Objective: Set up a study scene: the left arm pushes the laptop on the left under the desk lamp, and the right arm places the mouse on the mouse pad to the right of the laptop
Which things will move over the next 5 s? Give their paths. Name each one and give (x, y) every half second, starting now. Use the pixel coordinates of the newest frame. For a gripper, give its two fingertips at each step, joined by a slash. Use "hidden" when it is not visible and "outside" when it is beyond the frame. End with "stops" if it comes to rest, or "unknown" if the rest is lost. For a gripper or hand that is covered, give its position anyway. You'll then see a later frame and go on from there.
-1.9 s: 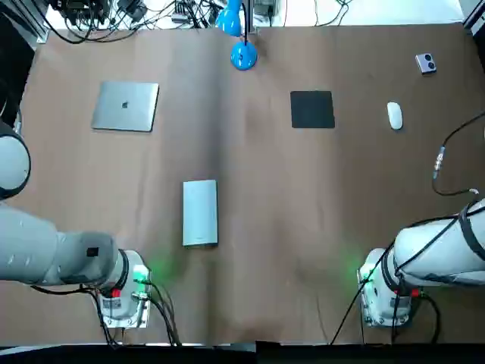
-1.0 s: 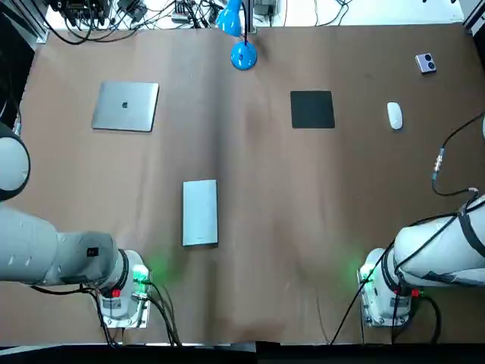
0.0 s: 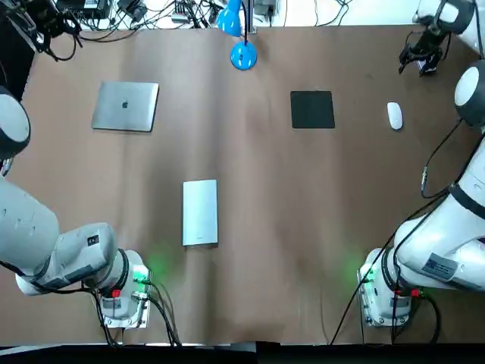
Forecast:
silver laptop: (125, 106) (125, 106) (125, 106) (125, 106) (125, 106) (125, 106) (126, 106) (132, 105) (150, 102) (167, 100) (188, 101)
white computer mouse: (395, 115) (395, 115) (395, 115) (395, 115) (396, 110) (393, 96) (363, 79) (331, 80) (318, 93) (313, 104) (312, 108)
left gripper: (57, 61)/(81, 47) (65, 79)/(82, 62) (72, 95)/(83, 76) (80, 106)/(88, 86) (87, 111)/(94, 92) (93, 115)/(99, 96) (94, 121)/(99, 102) (100, 120)/(105, 102) (117, 117)/(122, 99) (135, 115)/(139, 98) (156, 116)/(160, 98)
right gripper: (400, 73)/(421, 76) (394, 91)/(413, 93) (388, 107)/(407, 108) (387, 110)/(403, 111) (389, 105)/(404, 106) (385, 90)/(402, 91) (355, 73)/(371, 74) (323, 74)/(339, 76) (311, 87)/(327, 89) (306, 97)/(322, 98) (304, 100)/(322, 102)

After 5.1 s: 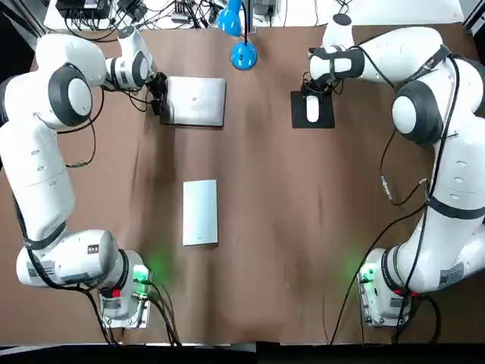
silver laptop: (194, 101) (211, 102) (224, 105) (234, 108) (243, 111) (249, 112) stops
left gripper: (161, 116)/(165, 98) (179, 119)/(182, 100) (192, 122)/(194, 104) (201, 125)/(203, 106) (211, 127)/(213, 109) (211, 124)/(213, 105) (191, 105)/(195, 85) (165, 81)/(173, 62) (136, 57)/(152, 42) (107, 34)/(131, 23) (82, 17)/(111, 10)
right gripper: (303, 101)/(322, 102) (308, 81)/(327, 83) (343, 36)/(365, 38) (368, 26)/(392, 26) (394, 15)/(420, 14) (409, 10)/(437, 8) stops

